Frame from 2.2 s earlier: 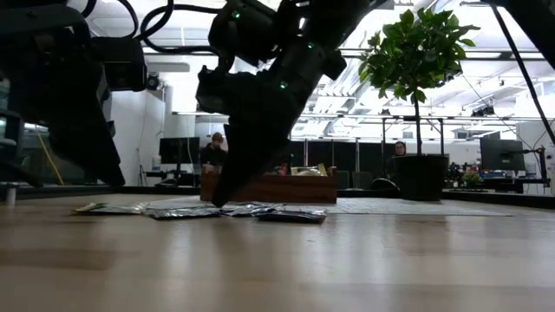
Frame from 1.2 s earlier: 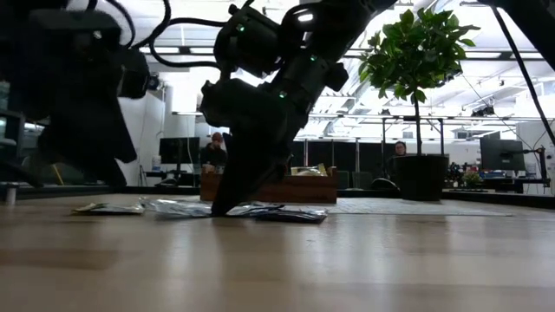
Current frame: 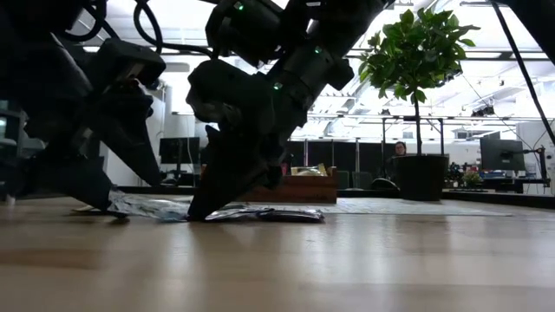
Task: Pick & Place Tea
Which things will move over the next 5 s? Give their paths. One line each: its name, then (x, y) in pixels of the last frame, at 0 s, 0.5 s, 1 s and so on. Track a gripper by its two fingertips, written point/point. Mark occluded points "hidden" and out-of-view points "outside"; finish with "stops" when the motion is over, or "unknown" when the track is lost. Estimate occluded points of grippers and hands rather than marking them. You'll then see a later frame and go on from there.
dark green tea packet: (149, 207) (151, 199) (153, 191) (170, 149) (188, 115) (203, 110) (222, 127) (227, 146) (228, 154) (229, 160) (229, 166)
robot's left gripper: (129, 215)/(159, 184) (142, 205)/(147, 200) (141, 198)/(141, 198) (160, 139)/(160, 139) (184, 114)/(184, 114) (197, 102)/(197, 102) (218, 123)/(218, 123) (222, 138)/(222, 138) (222, 147)/(222, 147) stops
robot's right gripper: (198, 222)/(198, 222) (198, 222)/(198, 222) (202, 217)/(202, 217) (232, 117)/(232, 117) (305, 75)/(305, 75) (340, 97)/(340, 97) (370, 39)/(370, 39) (406, 11)/(406, 11) stops

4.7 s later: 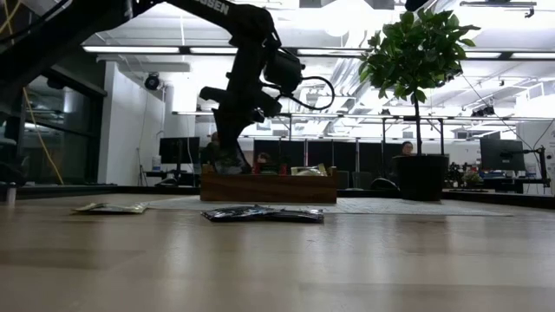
robot's left gripper: (226, 149)/(222, 148) (225, 146)/(218, 146) (241, 135)/(237, 135) (272, 130)/(272, 130) (273, 149)/(273, 149) (258, 155)/(259, 155) (255, 155)/(255, 155) (252, 163)/(252, 163) (244, 177)/(244, 177) (255, 143)/(255, 143) (239, 127)/(239, 127)
robot's right gripper: (409, 11)/(409, 11) (409, 11)/(409, 11) (407, 11)/(407, 11) (407, 11)/(407, 11) (407, 11)/(407, 11) (407, 11)/(407, 11) (407, 11)/(407, 11) (406, 11)/(406, 11) (406, 10)/(406, 10) (405, 10)/(405, 10) (410, 41)/(410, 41)

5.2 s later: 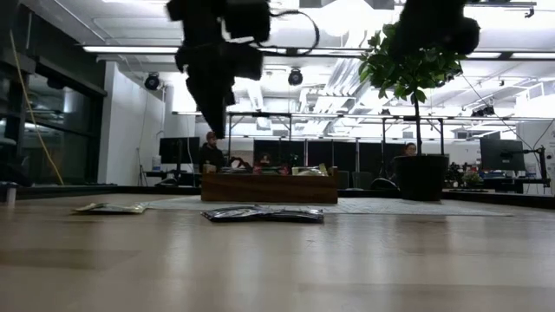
dark green tea packet: (236, 213) (236, 213) (236, 213) (241, 213) (249, 212) (253, 212) (255, 211) (258, 211) (260, 213) stops
robot's left gripper: (224, 137)/(224, 137) (212, 162)/(212, 162) (225, 171)/(225, 171) (217, 207)/(217, 207) (215, 234)/(215, 234) (215, 235)/(215, 235) (215, 235)/(215, 235) (222, 233)/(222, 233) (223, 232)/(223, 232) (233, 226)/(233, 226) (230, 219)/(230, 219)
robot's right gripper: (391, 60)/(391, 60) (310, 54)/(310, 54) (289, 122)/(289, 122) (287, 125)/(287, 125) (296, 148)/(297, 149) (281, 160)/(299, 180) (284, 192)/(306, 212) (269, 196)/(291, 219) (280, 207)/(291, 218) (287, 213)/(287, 214) (288, 210)/(288, 211)

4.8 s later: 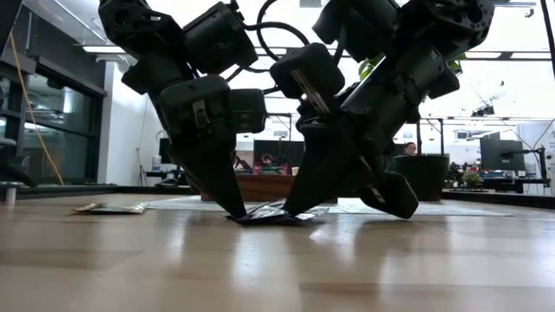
dark green tea packet: (263, 213) (266, 191) (291, 117) (360, 60) (343, 55) (326, 60) (321, 60) (319, 62) (316, 69) (306, 61) (316, 13)
robot's left gripper: (231, 226)/(231, 226) (218, 197)/(218, 197) (218, 148)/(218, 148) (265, 68)/(265, 67) (285, 46)/(283, 22) (309, 49)/(310, 19) (313, 65)/(314, 35) (308, 65)/(309, 60) (306, 71)/(306, 71) (299, 68)/(299, 68) (306, 17)/(306, 17)
robot's right gripper: (288, 212)/(289, 212) (286, 207)/(286, 207) (328, 111)/(328, 111) (392, 54)/(392, 54) (379, 47)/(379, 47) (355, 53)/(355, 53) (349, 53)/(349, 53) (346, 53)/(346, 53) (347, 54)/(347, 56) (364, 26)/(365, 35) (342, 22)/(345, 36)

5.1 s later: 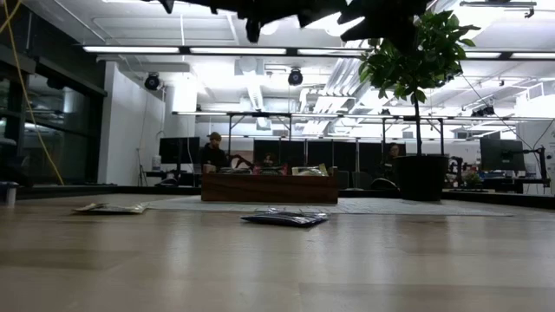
robot's left gripper: (309, 4)/(309, 4) outside outside outside outside outside outside outside outside outside outside
robot's right gripper: (337, 24)/(341, 38) outside outside outside outside outside outside outside outside outside outside

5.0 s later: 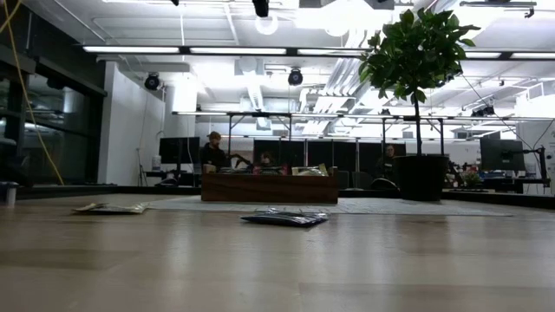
dark green tea packet: hidden hidden hidden (274, 29) (239, 100) (233, 135) (231, 151) (230, 158) (232, 166) stops
robot's left gripper: outside outside outside (269, 15)/(269, 15) (232, 92)/(232, 92) (231, 126)/(231, 126) (229, 136)/(229, 136) (231, 145)/(231, 145) (230, 148)/(231, 146) (233, 134)/(236, 126) (248, 104)/(246, 93)
robot's right gripper: outside outside outside outside/(373, 17) outside/(377, 13) outside/(375, 11) outside/(375, 11) outside/(375, 11) outside/(375, 11) outside/(376, 12) outside/(373, 21)

